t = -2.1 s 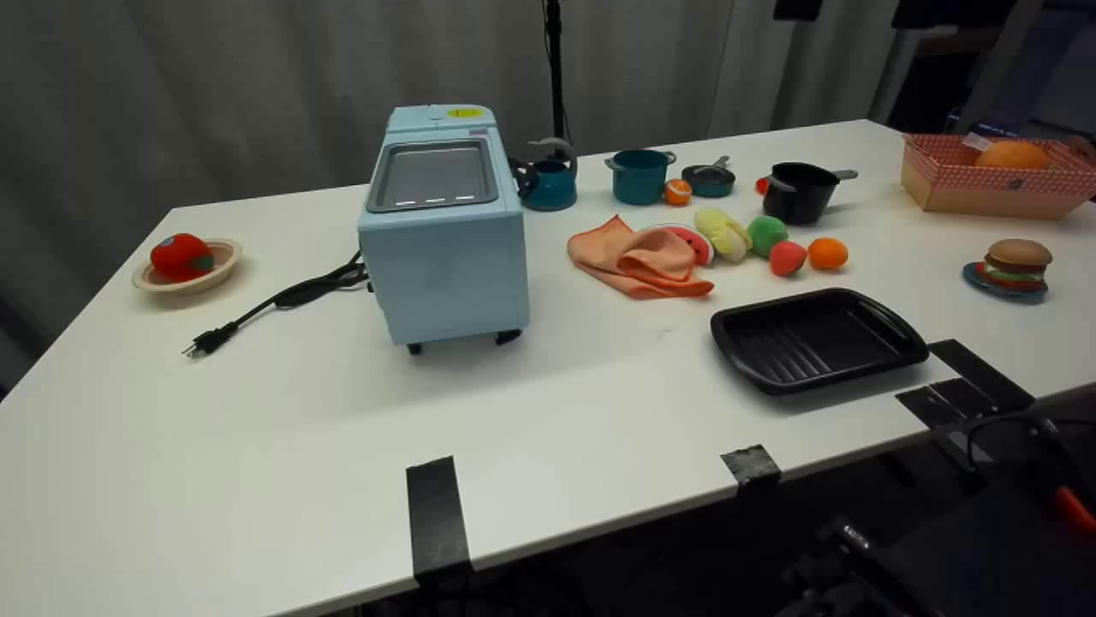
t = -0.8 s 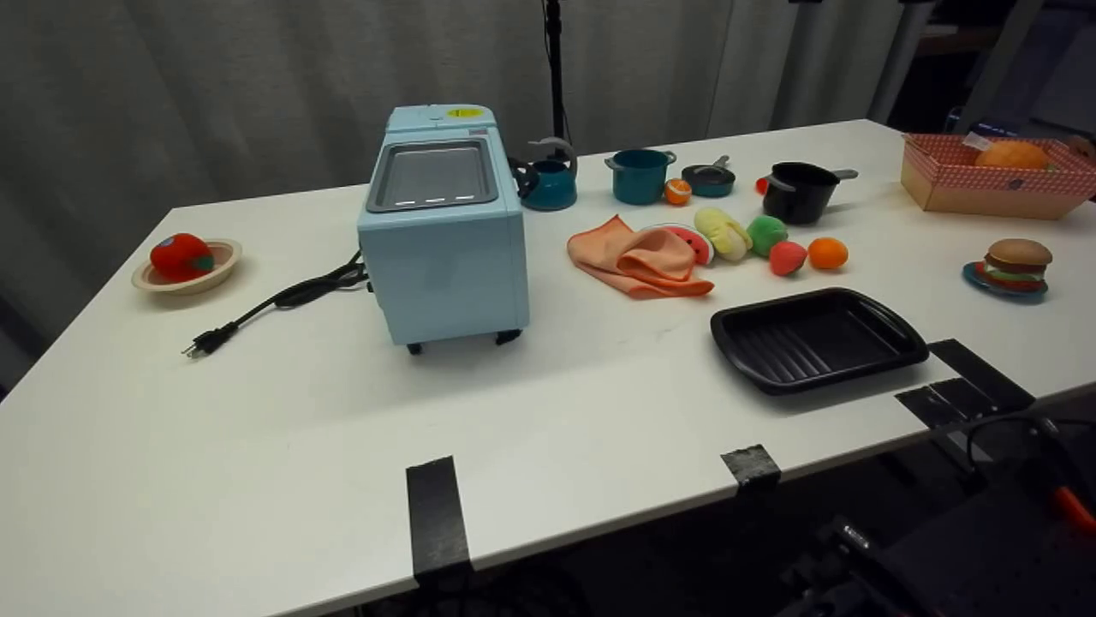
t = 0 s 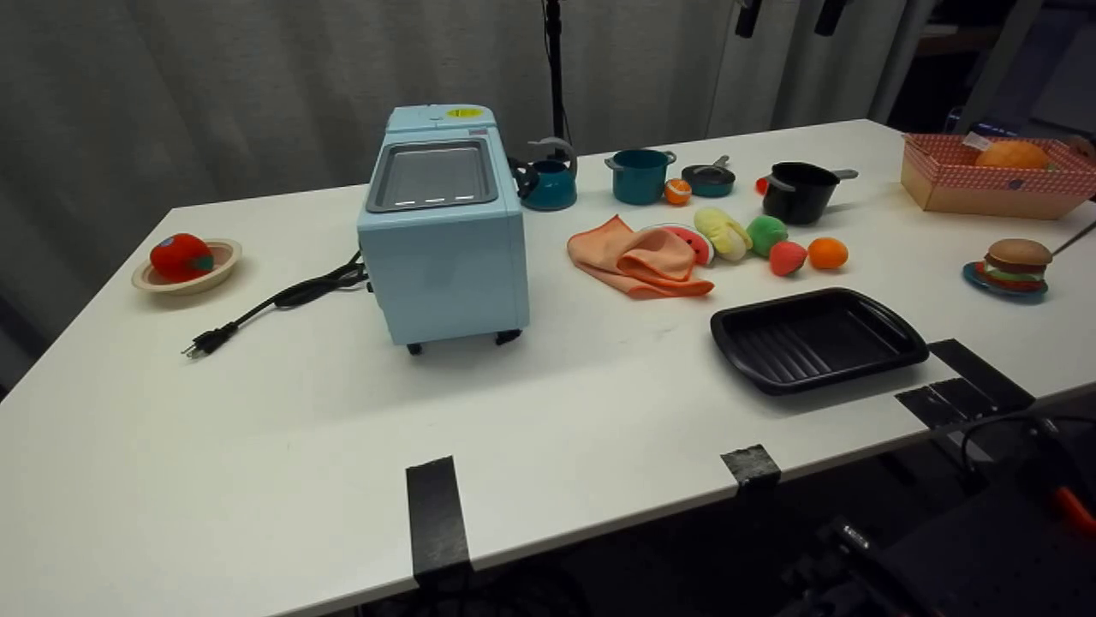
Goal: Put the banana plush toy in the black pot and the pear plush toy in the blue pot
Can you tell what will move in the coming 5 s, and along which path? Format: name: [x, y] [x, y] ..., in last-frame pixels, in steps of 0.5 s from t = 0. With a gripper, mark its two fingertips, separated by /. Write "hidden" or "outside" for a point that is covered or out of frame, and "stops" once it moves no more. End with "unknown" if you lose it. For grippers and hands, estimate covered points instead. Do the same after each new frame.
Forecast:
yellow banana plush toy: [723, 233] [723, 233] [723, 233] [723, 233] [723, 233] [723, 233] [723, 233] [724, 231] [724, 230] [746, 176] [769, 129]
gripper: [823, 32]/[749, 35] [802, 66]/[735, 70] [797, 76]/[730, 79] [769, 127]/[707, 131] [755, 168]/[701, 173] [751, 187]/[701, 193] [748, 211]/[699, 217] [734, 236]/[698, 240] [721, 233]/[712, 234] [729, 178]/[721, 178] [765, 135]/[757, 135]

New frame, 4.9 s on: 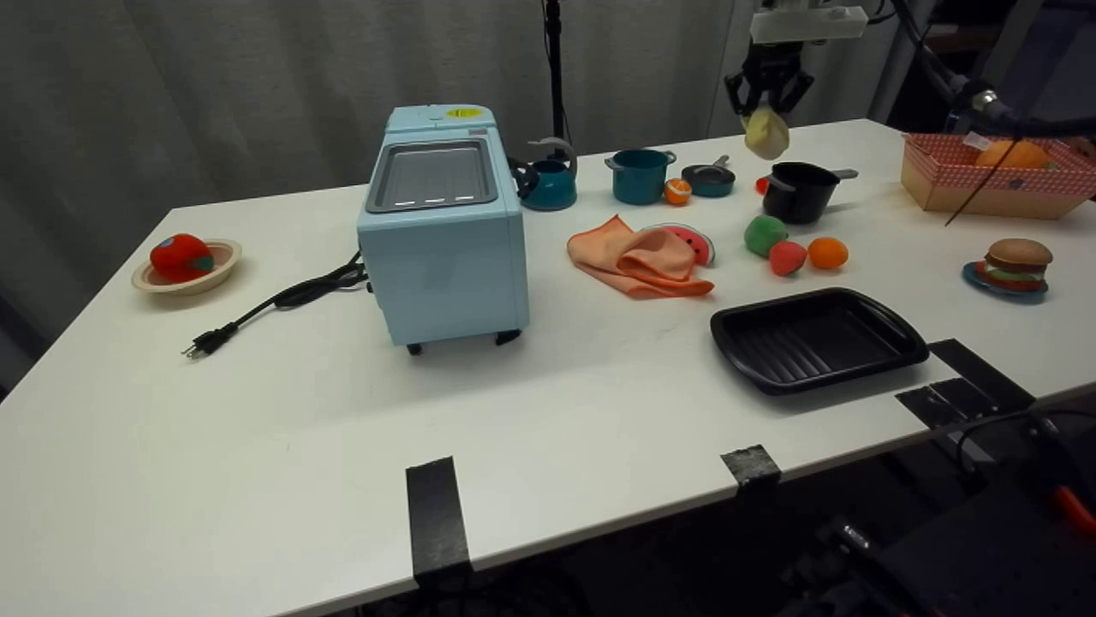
yellow banana plush toy: [765, 130] [795, 123] [825, 115] [814, 152] [804, 177] stops
gripper: [761, 138]/[752, 138] [796, 124]/[787, 124] [825, 118]/[816, 118] [844, 118]/[821, 116] [861, 112]/[808, 108] [843, 115]/[789, 111] [809, 133]/[757, 130] [783, 176]/[732, 175] [779, 212]/[728, 214] [788, 229]/[737, 234] [764, 239]/[741, 241]

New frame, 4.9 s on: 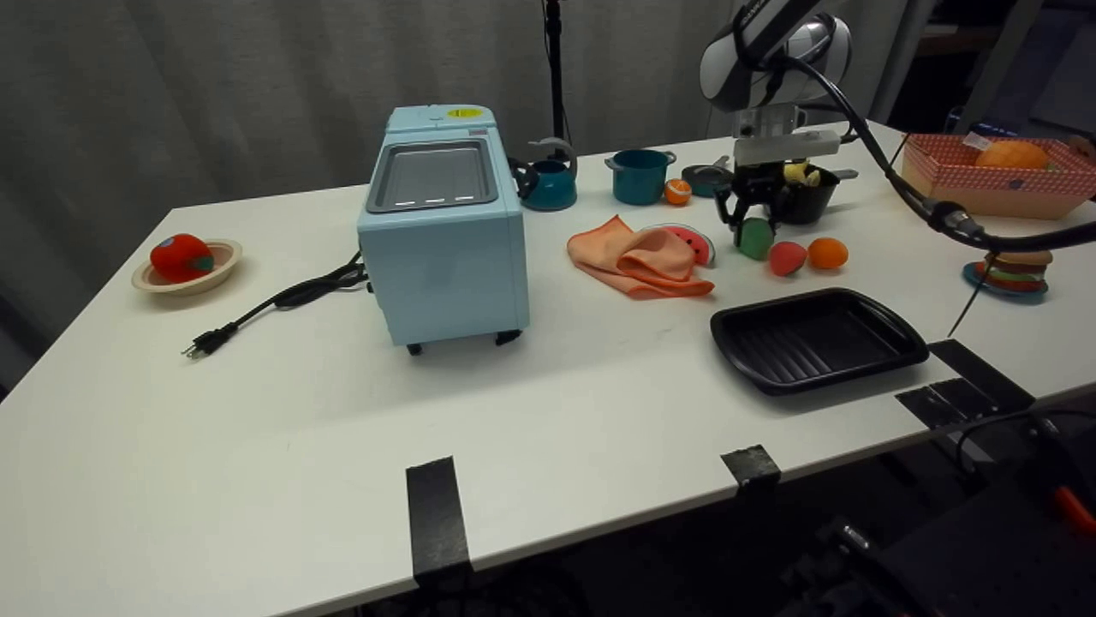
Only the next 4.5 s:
green pear plush toy: [755, 238] [739, 206] [703, 149] [671, 107] [663, 113] [666, 108] [651, 155] [644, 175] stops
gripper: [770, 243]/[740, 246] [746, 215]/[735, 216] [708, 153]/[697, 154] [675, 111]/[665, 109] [669, 118]/[658, 117] [680, 115]/[653, 111] [691, 109]/[646, 102] [694, 118]/[648, 112] [707, 121]/[658, 120] [717, 103]/[665, 102]

